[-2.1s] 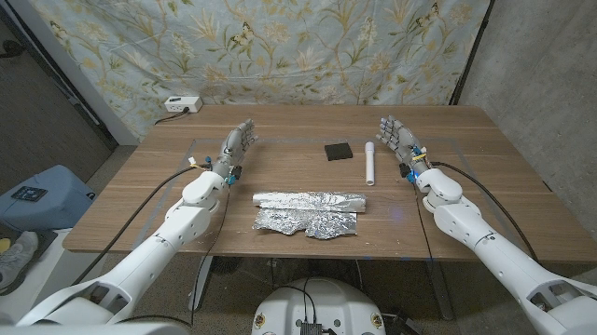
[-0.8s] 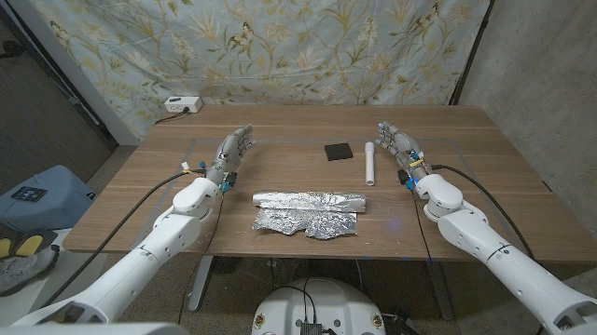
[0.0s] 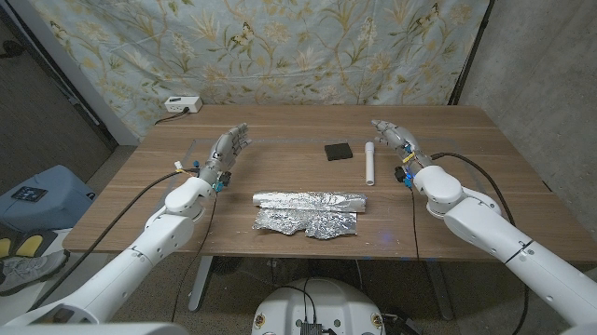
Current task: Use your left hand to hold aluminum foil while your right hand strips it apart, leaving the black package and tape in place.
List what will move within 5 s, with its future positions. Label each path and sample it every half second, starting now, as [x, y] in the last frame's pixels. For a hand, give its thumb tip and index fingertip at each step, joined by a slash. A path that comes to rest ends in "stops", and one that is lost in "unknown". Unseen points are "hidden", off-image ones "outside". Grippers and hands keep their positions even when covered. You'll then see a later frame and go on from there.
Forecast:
right hand: [379, 126]/[372, 121] [365, 126]/[357, 123] [349, 132]/[347, 126] [333, 137]/[337, 128] [318, 144]/[326, 132] [305, 152]/[313, 139] [291, 160]/[304, 144] [283, 168]/[296, 148] [279, 180]/[290, 157] [275, 191]/[283, 166] [272, 197]/[281, 169]

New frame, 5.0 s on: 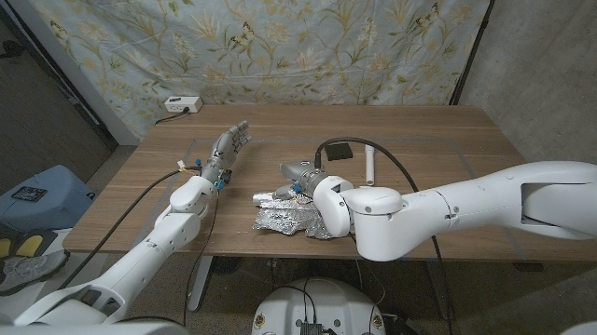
right hand: [272, 196]/[281, 168] [271, 199]/[277, 171] [274, 202]/[279, 177] [284, 205]/[285, 181] [286, 205]/[288, 183] [288, 205]/[289, 184] [291, 206]/[293, 186] [294, 206]/[297, 189] stops

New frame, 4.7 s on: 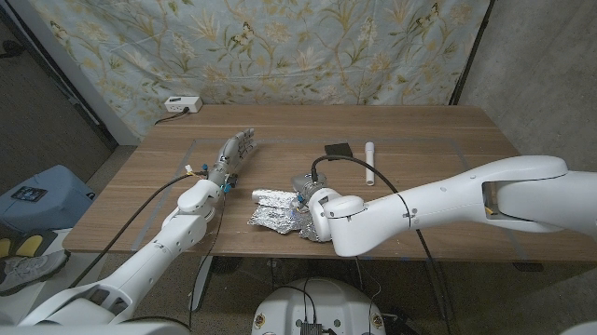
aluminum foil roll: [305, 212] [304, 212] [306, 213] [308, 213] [307, 210] [307, 207] [308, 201] [309, 193] [312, 184] [317, 176] [324, 167]
left hand: [243, 135]/[253, 128] [244, 136]/[254, 129] [246, 136]/[256, 130] [248, 137]/[258, 131] [249, 136]/[259, 130] [250, 135]/[259, 129] [250, 134]/[260, 128] [252, 131]/[261, 126] [253, 127]/[264, 123] [255, 125]/[265, 120] [256, 122]/[266, 118]
right hand: [291, 207]/[296, 192] [292, 207]/[297, 192] [294, 208]/[299, 193] [296, 208]/[301, 193] [296, 203]/[302, 189] [297, 199]/[303, 185] [298, 194]/[304, 180] [300, 186]/[306, 172] [301, 179]/[310, 163] [306, 169]/[316, 154] [312, 159]/[322, 145]

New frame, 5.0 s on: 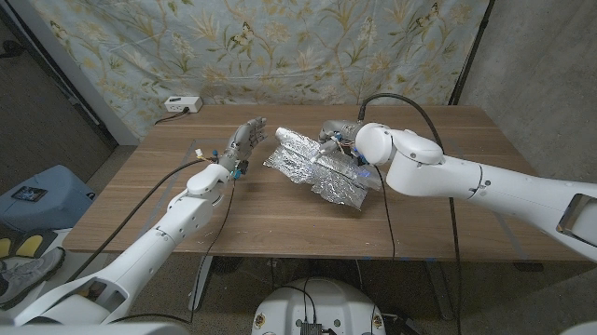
aluminum foil roll: [324, 167] [327, 161] [330, 155] [332, 148] [337, 143] [340, 141] stops
left hand: [256, 122]/[266, 118] [256, 119]/[267, 115] [257, 117]/[268, 114] [257, 116]/[269, 113] [260, 116]/[271, 113] [261, 116]/[271, 113] [263, 117]/[273, 114] [264, 118]/[274, 114] [266, 119]/[276, 116] [272, 118]/[283, 116] [279, 117]/[287, 116]
right hand: [312, 159]/[322, 145] [314, 152]/[326, 139] [317, 145]/[329, 133] [319, 139]/[332, 128] [324, 133]/[338, 124] [329, 131]/[343, 124] [332, 130]/[345, 125] stops

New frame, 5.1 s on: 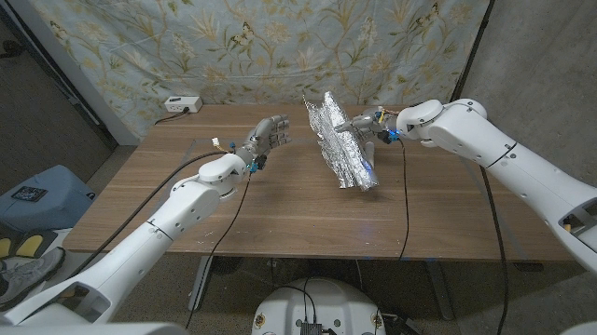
left hand: [280, 117]/[288, 115] [290, 117]/[297, 119] [299, 116]/[305, 123] [318, 117]/[316, 130] [326, 125]/[322, 136] [331, 133]/[326, 138] [331, 136]/[326, 137] [331, 138]/[326, 137] [331, 140]/[326, 137] stops

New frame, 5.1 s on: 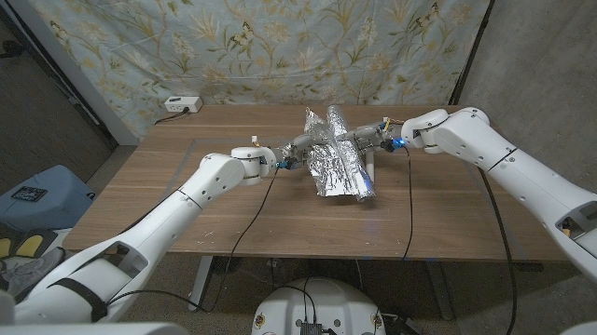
left hand: [326, 141]/[326, 140] [324, 141]/[324, 141] [320, 140]/[321, 142] stops
right hand: [335, 139]/[347, 139] [338, 137]/[348, 139] [345, 135]/[348, 140] [349, 133]/[348, 140] [351, 133]/[347, 140] [351, 133]/[346, 140] [351, 133]/[346, 141] [351, 135]/[347, 142] [352, 136]/[348, 143] [354, 134]/[351, 143] [357, 130]/[354, 140]

